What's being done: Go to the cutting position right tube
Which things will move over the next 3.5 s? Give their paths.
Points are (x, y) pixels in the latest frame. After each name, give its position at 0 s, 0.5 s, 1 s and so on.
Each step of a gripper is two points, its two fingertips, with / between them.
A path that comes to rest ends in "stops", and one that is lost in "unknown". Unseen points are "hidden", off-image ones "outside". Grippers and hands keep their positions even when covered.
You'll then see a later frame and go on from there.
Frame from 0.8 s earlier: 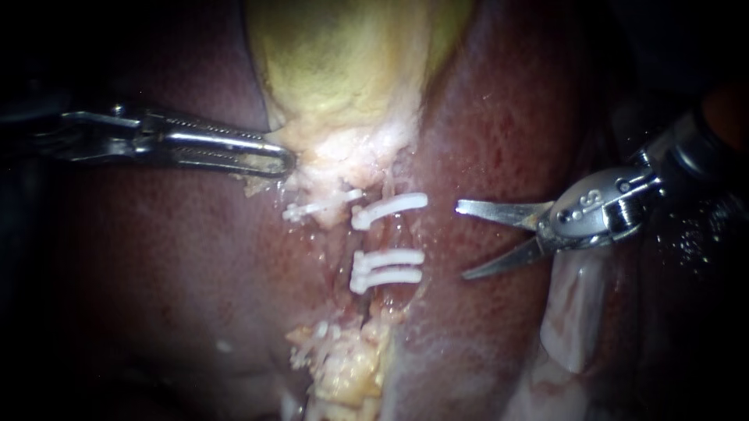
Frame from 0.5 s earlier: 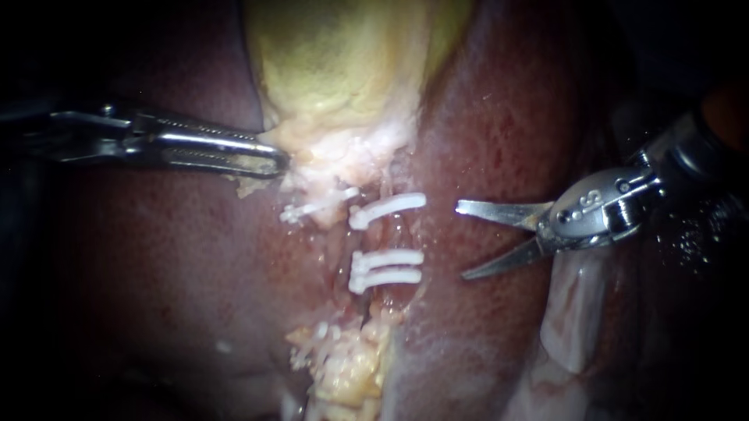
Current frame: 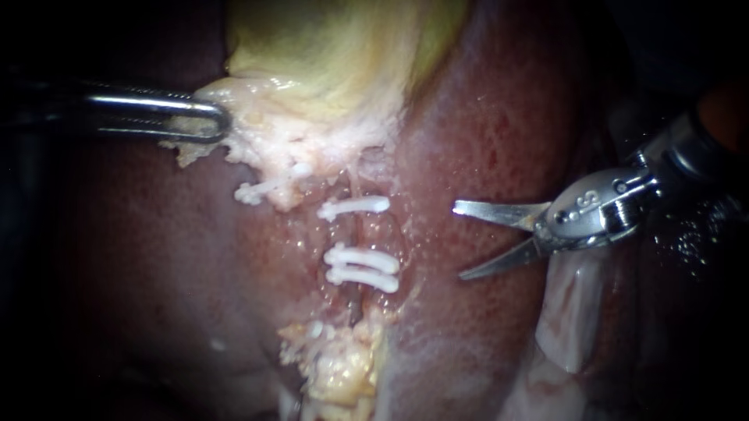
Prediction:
thin tube with three white clips: (356, 243) (353, 246) (353, 246) (353, 246) (353, 246) (351, 247) (349, 255) (343, 255)
right gripper: (454, 207)/(460, 277) (427, 220)/(433, 290) (400, 221)/(395, 283) (373, 222)/(358, 276) (355, 224)/(332, 270) (332, 226)/(317, 274) (306, 238)/(309, 295) (286, 243)/(291, 298)

